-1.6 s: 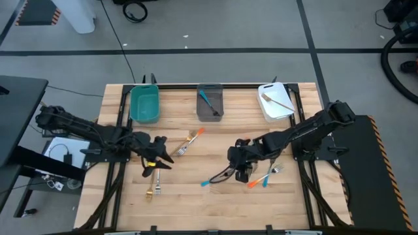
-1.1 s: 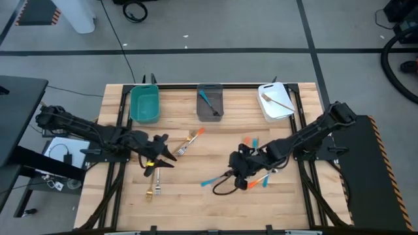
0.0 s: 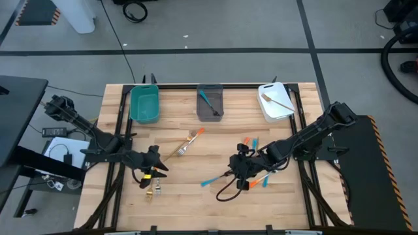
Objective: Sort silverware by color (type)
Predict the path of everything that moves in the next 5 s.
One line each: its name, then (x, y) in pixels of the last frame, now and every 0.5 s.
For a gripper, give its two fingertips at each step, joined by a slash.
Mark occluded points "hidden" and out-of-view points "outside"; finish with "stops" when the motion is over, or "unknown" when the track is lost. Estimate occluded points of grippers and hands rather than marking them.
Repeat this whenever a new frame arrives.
robot's left gripper: (168, 170)/(167, 176) (174, 157)/(175, 163) (180, 147)/(181, 152) (182, 156)/(182, 162) (173, 163)/(173, 168) (164, 161)/(166, 166) (153, 167)/(156, 171) (150, 166)/(154, 169) (150, 170)/(154, 174) (150, 175)/(155, 179) (149, 180)/(153, 183)
robot's right gripper: (229, 173)/(229, 166) (227, 168)/(227, 162) (227, 168)/(228, 161) (237, 173)/(237, 167) (245, 170)/(244, 164) (241, 162)/(241, 156) (238, 161)/(238, 155) (229, 159)/(230, 153) (229, 158)/(229, 152) (229, 158)/(229, 152) (228, 153)/(228, 147)

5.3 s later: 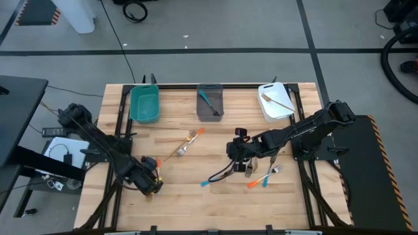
gold fork: (152, 183) hidden hidden hidden hidden hidden hidden (186, 135) (193, 136) (195, 135) (197, 133)
robot's left gripper: (149, 180)/(153, 183) (144, 179)/(148, 182) (143, 178)/(147, 182) (143, 178)/(144, 179) (138, 166)/(139, 167) (155, 151)/(156, 152) (171, 136)/(171, 137) (186, 135)/(187, 137) (194, 134)/(195, 136) (198, 133)/(198, 134) (200, 131)/(200, 132)
robot's right gripper: (228, 153)/(228, 147) (227, 153)/(227, 147) (227, 151)/(227, 145) (226, 151)/(226, 145) (225, 151)/(225, 145) (223, 150)/(223, 144) (219, 142)/(219, 136) (222, 143)/(223, 137) (221, 142)/(222, 136) (219, 139)/(218, 134) (207, 141)/(207, 135)

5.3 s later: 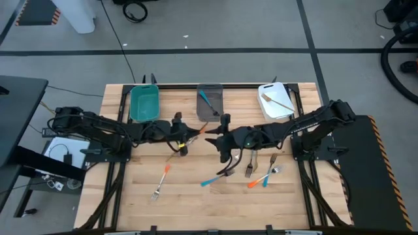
gold fork: (198, 132) (199, 130) (202, 131) (205, 133) (205, 130) (205, 126) (208, 125) (211, 125) (213, 127) (212, 129) (211, 132)
robot's left gripper: (200, 132)/(200, 133) (196, 127)/(197, 128) (198, 132)/(198, 133) (199, 135)/(199, 136) (201, 128)/(201, 130) (203, 126)/(203, 127) (207, 123)/(207, 124) (211, 125)/(212, 126) (212, 129)/(213, 130) (211, 130)/(212, 131) (211, 134)/(211, 135)
robot's right gripper: (205, 139)/(205, 132) (207, 140)/(207, 133) (207, 137)/(208, 130) (208, 135)/(208, 128) (210, 134)/(210, 128) (211, 124)/(213, 118) (215, 132)/(216, 126) (216, 137)/(217, 131) (219, 133)/(217, 129) (217, 129)/(215, 127) (212, 131)/(210, 130)

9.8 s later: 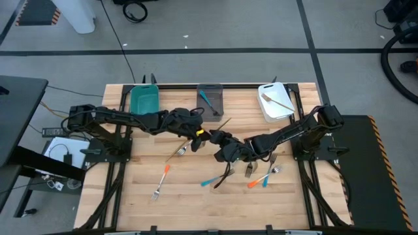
gold fork: (214, 133) (214, 135) (217, 140) (219, 142) (221, 143) hidden (244, 102) (255, 101) (267, 101) (276, 101) (277, 102)
robot's left gripper: (212, 137)/(212, 139) (209, 131)/(210, 138) (199, 129)/(200, 138) (193, 136)/(195, 144) (193, 136)/(194, 145) (193, 133)/(195, 142) (190, 122)/(192, 131) (191, 133)/(191, 142) stops
robot's right gripper: (211, 131)/(211, 131) (212, 132)/(212, 132) (217, 137)/(216, 137) (219, 143)/(218, 142) (226, 137)/(226, 136) (234, 119)/(234, 118) (241, 104)/(242, 102) (255, 98)/(256, 97) (273, 99)/(273, 98) (278, 99)/(279, 98) (277, 101)/(278, 100)

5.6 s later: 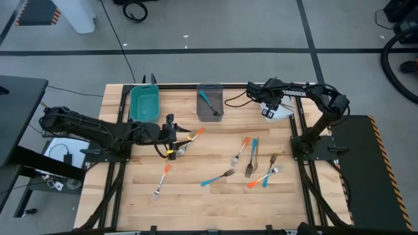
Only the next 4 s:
robot's left gripper: (191, 132)/(191, 141) (190, 132)/(191, 141) (188, 134)/(189, 142) (185, 137)/(186, 145) (176, 142)/(178, 149) (171, 145)/(175, 150) (175, 146)/(178, 152) (174, 155)/(177, 162) (160, 175)/(166, 181)
robot's right gripper: (276, 104)/(279, 99) (273, 101)/(276, 96) (260, 109)/(263, 104) (244, 118)/(246, 113) (224, 132)/(225, 127) (211, 144)/(212, 138) (207, 150)/(209, 144) (209, 149)/(210, 143) (208, 146)/(210, 140)

